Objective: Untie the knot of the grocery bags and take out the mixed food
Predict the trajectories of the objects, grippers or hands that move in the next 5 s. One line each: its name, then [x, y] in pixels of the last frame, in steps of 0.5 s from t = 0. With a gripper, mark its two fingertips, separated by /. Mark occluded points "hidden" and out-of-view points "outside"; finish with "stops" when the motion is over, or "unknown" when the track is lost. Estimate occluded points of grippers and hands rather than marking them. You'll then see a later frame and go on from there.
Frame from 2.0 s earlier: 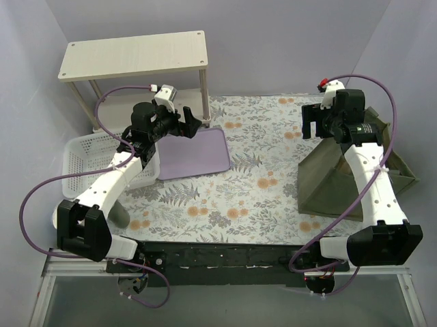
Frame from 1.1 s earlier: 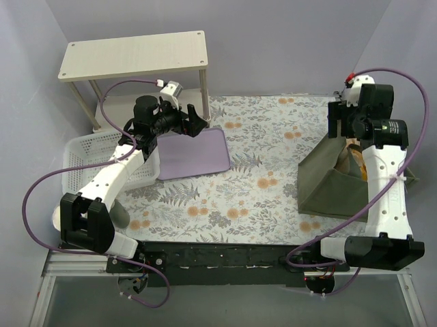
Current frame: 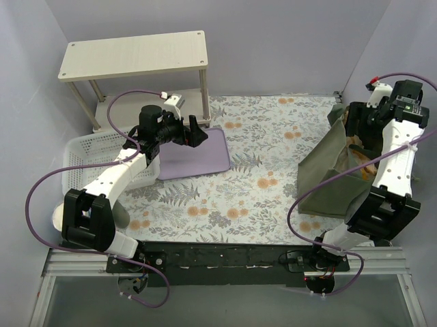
orange plastic grocery bag: [359, 150] [359, 150] [366, 115] [335, 61] [268, 127] [264, 188] [264, 195] [262, 192] [254, 181] [250, 183] [247, 183]
robot's left gripper: [190, 131]/[208, 136] [190, 134]/[208, 139] [192, 133]/[209, 138] [192, 126]/[210, 132] [178, 130]/[198, 138] [182, 140]/[202, 148] [206, 154]/[219, 165] [238, 167]/[243, 180] [232, 181]/[232, 182] [213, 177]/[219, 194] [218, 147]/[229, 164]
robot's right gripper: [343, 134]/[363, 135] [336, 154]/[343, 154] [369, 98]/[369, 98] [348, 30]/[348, 30] [256, 101]/[256, 101] [248, 163]/[259, 150] [251, 147]/[264, 134] [269, 201]/[277, 185] [274, 174]/[276, 169] [272, 171]/[280, 154] [259, 179]/[267, 166]

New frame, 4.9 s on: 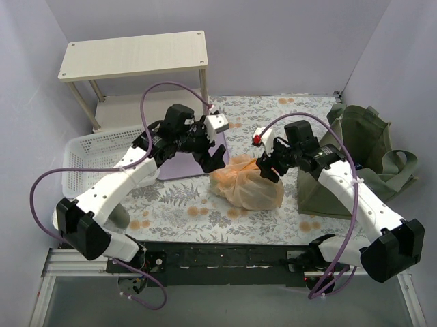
orange plastic grocery bag: [247, 183] [245, 182] [240, 181] [237, 181] [242, 182] [246, 184] [247, 185] [253, 178] [264, 158] [273, 145] [264, 172]
robot's left gripper: [215, 146]/[225, 166] [227, 169]/[230, 172] [209, 168]/[213, 171] [211, 157]/[221, 165] [210, 175]/[210, 175] [201, 170]/[212, 181] [222, 161]/[228, 178] [230, 186]/[230, 187] [228, 162]/[228, 163] [237, 142]/[238, 143] [219, 154]/[229, 174]
robot's right gripper: [261, 174]/[268, 160] [257, 175]/[259, 173] [285, 171]/[287, 168] [256, 169]/[263, 153] [265, 168]/[265, 168] [275, 173]/[286, 159] [252, 174]/[259, 155] [269, 156]/[269, 156] [296, 137]/[296, 137] [308, 119]/[308, 119] [299, 158]/[314, 143]

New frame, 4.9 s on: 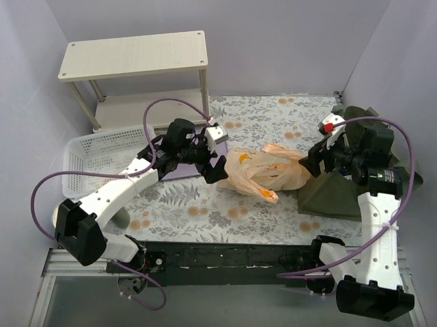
orange plastic grocery bag: [264, 172] [264, 173] [270, 169] [274, 161] [272, 132] [277, 144] [271, 168] [266, 189] [266, 189] [263, 181] [260, 176]
green melon with stem: hidden hidden hidden hidden hidden hidden hidden [283, 188] [283, 189] [276, 183] [273, 179]
robot's left gripper: [218, 156]/[229, 176] [231, 138]/[237, 163] [253, 157]/[251, 185] [270, 193]/[270, 194] [252, 68]/[253, 69] [235, 132]/[235, 133] [228, 124]/[240, 152] [267, 160]/[273, 186] [269, 181]/[279, 201] [260, 171]/[260, 172] [260, 161]/[260, 162]
robot's right gripper: [299, 160]/[314, 145] [269, 171]/[276, 146] [281, 132]/[281, 132] [292, 124]/[292, 124] [322, 70]/[322, 70] [329, 122]/[329, 122] [324, 140]/[345, 125] [317, 170]/[335, 151] [307, 198]/[313, 190] [295, 198]/[296, 198] [321, 121]/[321, 121]

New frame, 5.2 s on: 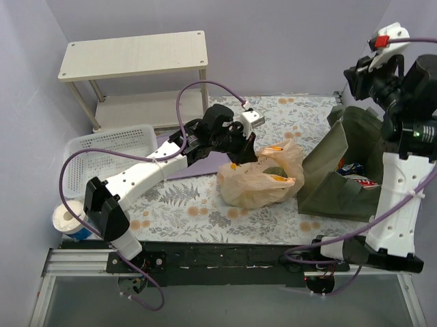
orange plastic grocery bag: [260, 176] [260, 177] [260, 178] [259, 178] [259, 177] [259, 178] [257, 188] [260, 187] [260, 186] [254, 174] [252, 186]
green melon with stem: [273, 179] [273, 180] [273, 181] hidden hidden hidden hidden hidden hidden hidden [257, 192]
robot's left gripper: [257, 159]/[258, 160] [254, 156]/[254, 157] [252, 157]/[253, 157] [253, 156]/[253, 156] [254, 151]/[254, 151] [249, 129]/[256, 135] [222, 119]/[234, 137] [238, 181]/[237, 206] [248, 198]/[247, 208] [230, 182]/[230, 183] [219, 208]/[220, 209]
robot's right gripper: [344, 72]/[348, 70] [287, 123]/[290, 120] [279, 163]/[279, 163] [274, 177]/[274, 177] [266, 202]/[266, 202] [253, 220]/[253, 215] [253, 202]/[253, 199] [260, 193]/[260, 193] [258, 191]/[258, 191] [260, 190]/[260, 190] [271, 196]/[271, 196]

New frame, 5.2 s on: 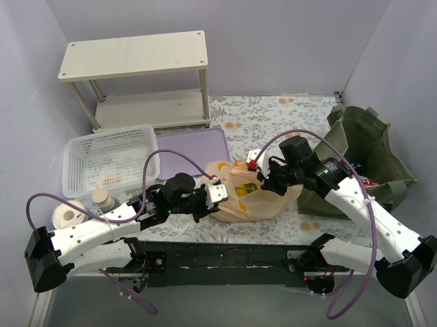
orange plastic grocery bag: [251, 190] [251, 190] [251, 190] [251, 191] [250, 192] [249, 191] [249, 191] [249, 189] [248, 188] [253, 181] [263, 179]
green melon with stem: [257, 192] [257, 192] hidden hidden hidden hidden hidden hidden hidden hidden [259, 174]
robot's left gripper: [219, 208]/[220, 209] [220, 204]/[221, 205] [221, 205]/[221, 206] [225, 207]/[225, 209] [223, 211]/[223, 212] [222, 211]/[223, 212] [221, 209]/[222, 210] [219, 206]/[220, 207] [218, 206]/[219, 207] [217, 198]/[217, 199] [224, 196]/[224, 197]
robot's right gripper: [261, 187]/[261, 187] [255, 186]/[255, 186] [269, 186]/[269, 186] [257, 187]/[256, 186] [254, 197]/[252, 193] [249, 192]/[247, 188] [253, 186]/[253, 185] [250, 192]/[249, 187] [249, 189]/[249, 189] [251, 178]/[251, 178] [249, 151]/[249, 151]

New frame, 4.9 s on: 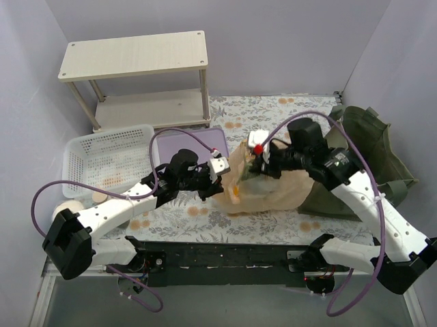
orange plastic grocery bag: [263, 180] [264, 173] [260, 176] [259, 176] [260, 170] [252, 172] [251, 172] [251, 172] [253, 174] stops
green melon with stem: [258, 178] [263, 154] [264, 161] [265, 160] [260, 162] [219, 102] [196, 106] [147, 150] [113, 156] [105, 165] [98, 168]
robot's left gripper: [224, 189]/[225, 190] [221, 185]/[226, 204] [235, 126]/[246, 153] [255, 152]/[255, 153] [239, 148]/[240, 150] [214, 82]/[215, 83] [189, 85]/[190, 86] [133, 134]/[135, 134] [94, 146]/[95, 146] [88, 154]/[91, 154] [77, 155]/[102, 153]
robot's right gripper: [249, 167]/[249, 167] [254, 137]/[254, 137] [257, 144]/[257, 144] [257, 143]/[257, 143] [254, 161]/[263, 142] [262, 196]/[269, 179] [263, 195]/[271, 179] [263, 194]/[271, 178] [265, 199]/[273, 184] stops

